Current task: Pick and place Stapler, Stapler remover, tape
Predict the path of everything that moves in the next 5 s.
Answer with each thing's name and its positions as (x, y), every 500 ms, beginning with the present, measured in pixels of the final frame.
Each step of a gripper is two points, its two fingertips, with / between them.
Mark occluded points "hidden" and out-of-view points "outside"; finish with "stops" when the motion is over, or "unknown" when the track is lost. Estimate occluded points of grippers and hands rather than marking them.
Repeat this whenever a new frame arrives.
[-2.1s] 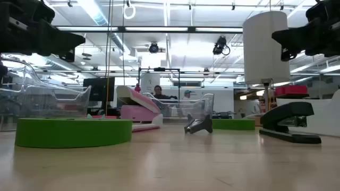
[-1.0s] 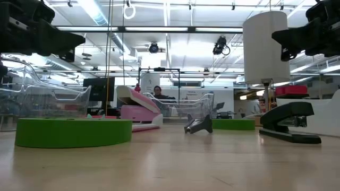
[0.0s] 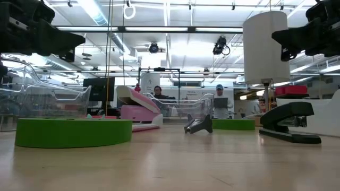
robot's right gripper: (273, 36)/(272, 37) (273, 36)/(272, 37) (273, 36)/(272, 37) (273, 36)/(272, 37) (273, 36)/(272, 37) (273, 36)/(272, 37) (273, 36)/(272, 37) (273, 36)/(272, 37) (273, 36)/(272, 37) (273, 36)/(272, 37) (273, 27)/(272, 28)

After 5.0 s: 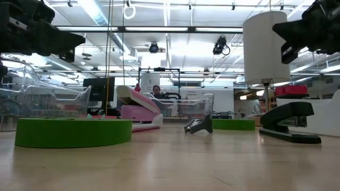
robot's right gripper: (273, 27)/(272, 28) outside outside outside outside outside outside outside outside outside (211, 0)/(210, 1)

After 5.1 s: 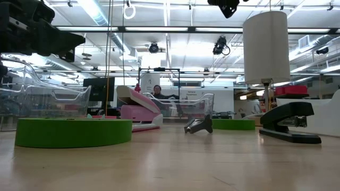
black stapler: (290, 123) (290, 123) (290, 123) (290, 123) (290, 123) (290, 123) (290, 123) (292, 123) (264, 104) (229, 80) (184, 44)
robot's right gripper: (210, 2)/(209, 4) (222, 25)/(218, 28) (248, 29)/(226, 36) (280, 68)/(250, 65) (289, 86)/(260, 85) (294, 112)/(265, 110) (291, 127)/(265, 124) (287, 126)/(273, 125) (287, 125)/(272, 124) (238, 87)/(226, 85) (192, 48)/(187, 47)

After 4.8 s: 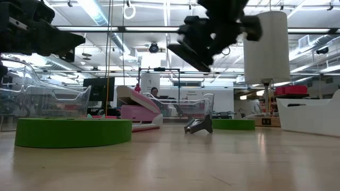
black stapler: (191, 51) (173, 34) (167, 20) (167, 37) (173, 71) (178, 85) (180, 89) (183, 72) (188, 62) (186, 78) (185, 94)
robot's right gripper: (204, 58)/(196, 57) (182, 40)/(180, 40) (175, 27)/(174, 27) (173, 45)/(173, 45) (180, 75)/(181, 74) (185, 91)/(185, 89) (188, 91)/(188, 90) (191, 73)/(192, 73) (196, 58)/(197, 59) (193, 71)/(193, 72) (191, 95)/(191, 95)

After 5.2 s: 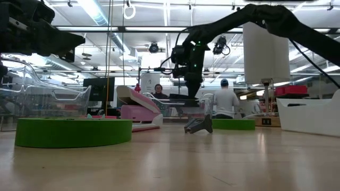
black stapler: (184, 101) (185, 109) (185, 114) (185, 115) stops
robot's right gripper: (191, 101)/(191, 101) (190, 110)/(190, 110) (191, 114)/(191, 114) (190, 114)/(190, 114) (190, 113)/(191, 112) (190, 91)/(190, 90) (183, 76)/(183, 77) (169, 66)/(164, 67) (157, 54)/(147, 54) (151, 41)/(137, 41) (150, 63)/(135, 61)

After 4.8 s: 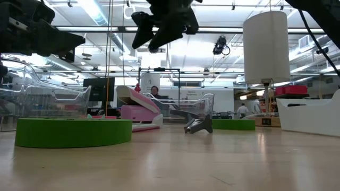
robot's right gripper: (151, 49)/(136, 47) (160, 87)/(143, 84) (156, 68)/(146, 69) (161, 62)/(146, 62) (151, 73)/(134, 69) (151, 93)/(134, 89) (152, 101)/(134, 97) (152, 84)/(138, 81) (182, 76)/(174, 75) (220, 101)/(218, 101) (239, 119)/(235, 118)

